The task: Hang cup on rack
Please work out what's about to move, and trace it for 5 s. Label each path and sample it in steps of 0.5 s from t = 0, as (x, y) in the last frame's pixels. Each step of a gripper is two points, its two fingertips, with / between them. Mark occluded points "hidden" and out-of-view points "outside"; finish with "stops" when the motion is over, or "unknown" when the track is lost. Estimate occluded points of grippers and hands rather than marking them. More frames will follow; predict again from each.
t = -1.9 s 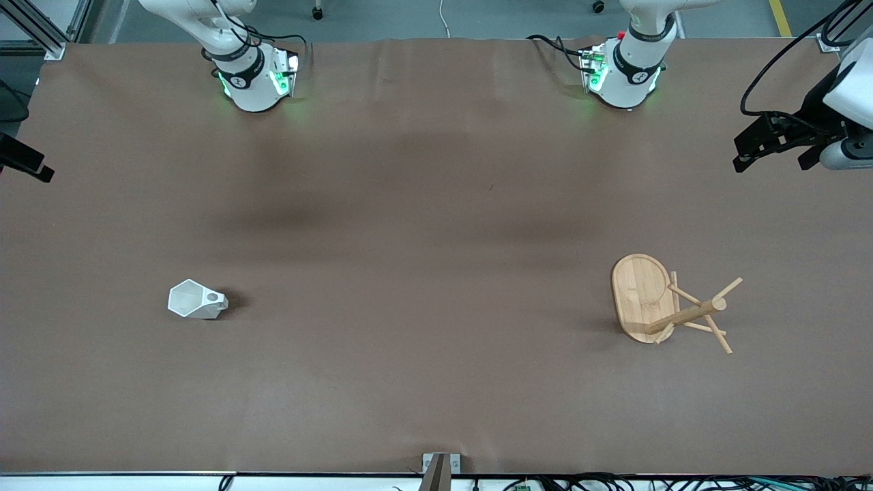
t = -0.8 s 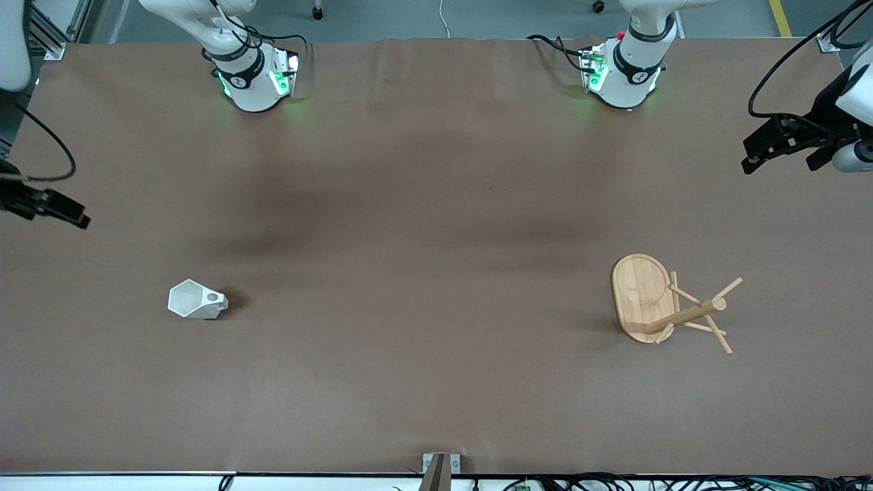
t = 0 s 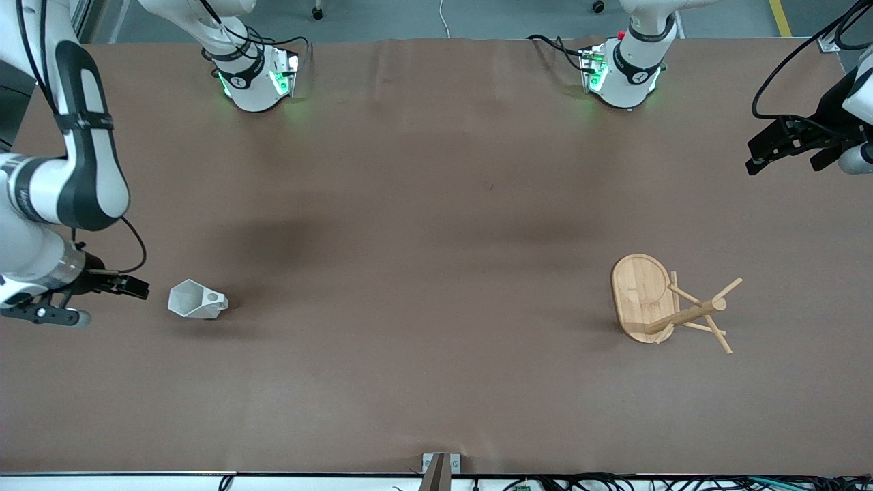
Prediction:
white faceted cup: (196, 300) (196, 300) (196, 300) (198, 300) (201, 301) (204, 301) (236, 301) (322, 289) (414, 255) (459, 224) (487, 197)
robot's left gripper: (751, 170)/(811, 166) (751, 170)/(811, 166) (751, 170)/(810, 166) (750, 170)/(809, 166) (750, 170)/(809, 167) (750, 170)/(809, 167) (750, 171)/(810, 167) (747, 170)/(807, 168) (693, 155)/(754, 170) (638, 135)/(694, 163) (583, 136)/(625, 175)
robot's right gripper: (99, 287)/(142, 294) (128, 294)/(169, 297) (140, 297)/(179, 299) (154, 297)/(188, 297) (171, 298)/(177, 298) (180, 297)/(181, 297) (211, 297)/(212, 297) (302, 285)/(303, 285) (395, 250)/(396, 250) (437, 222)/(438, 222) (465, 198)/(466, 198)

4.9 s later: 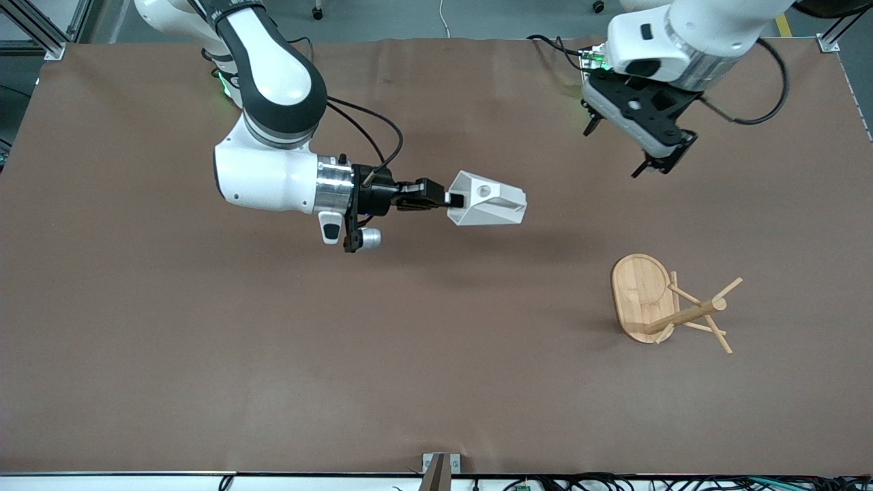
white faceted cup: (486, 200) (496, 179) (505, 170) (513, 162) (516, 160) (514, 161) (512, 163) (532, 174) (575, 198) (639, 235) (657, 263)
robot's left gripper: (590, 134)/(635, 172) (567, 144)/(595, 191) (553, 137)/(575, 186) (543, 131)/(562, 181) (533, 134)/(551, 184) (525, 141)/(540, 190) (523, 148)/(533, 186) (529, 150)/(540, 187) (582, 169)/(604, 204) (645, 207)/(678, 228) (642, 239)/(675, 249)
robot's right gripper: (462, 202)/(463, 201) (473, 182)/(474, 182) (488, 166)/(489, 165) (491, 163)/(492, 163) (491, 164)/(492, 163) (491, 166)/(491, 165) (489, 169)/(490, 168) (489, 168)/(492, 166) (434, 202)/(451, 187) (243, 258)/(273, 246) (73, 237)/(116, 235)

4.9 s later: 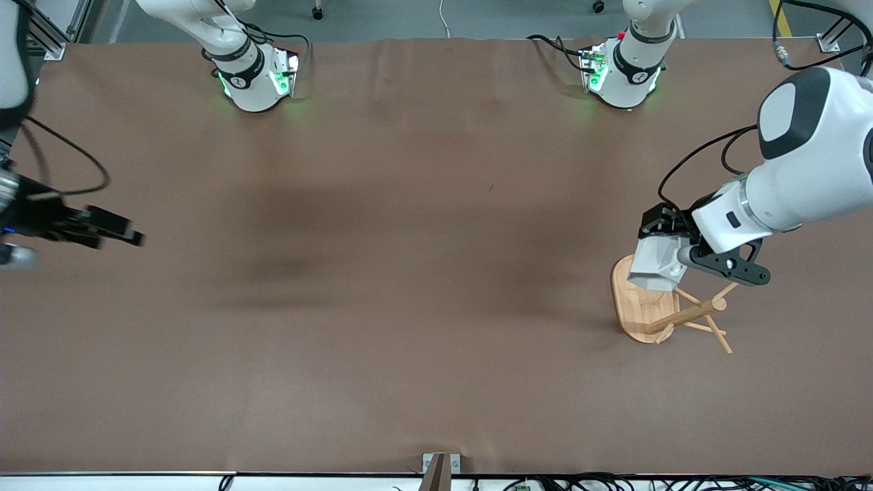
white faceted cup: (657, 262) (652, 269) (647, 276) (642, 283) (642, 286) (651, 290) (658, 294) (663, 299) (666, 303) (670, 307) (671, 308)
robot's left gripper: (643, 234)/(676, 246) (630, 248)/(661, 256) (622, 256)/(653, 264) (626, 260)/(657, 267) (627, 263)/(658, 270) (634, 266)/(666, 273) (645, 270)/(676, 277) (644, 274)/(680, 283) (654, 276)/(696, 286) (704, 259)/(755, 269) (747, 228)/(807, 235)
robot's right gripper: (102, 243)/(141, 240) outside/(29, 204) outside/(12, 169) outside/(25, 159) outside/(31, 161) stops

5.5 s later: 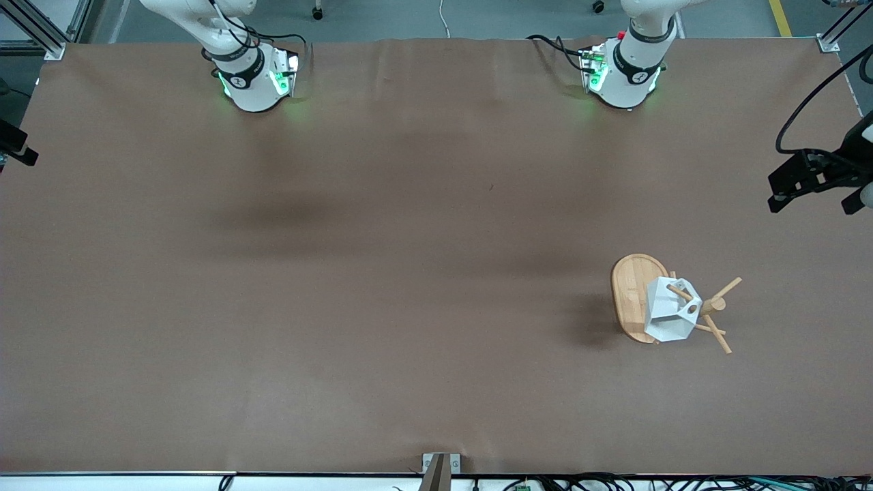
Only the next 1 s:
robot's left gripper: (773, 208)/(841, 209) (752, 166)/(816, 167) (735, 152)/(793, 151)

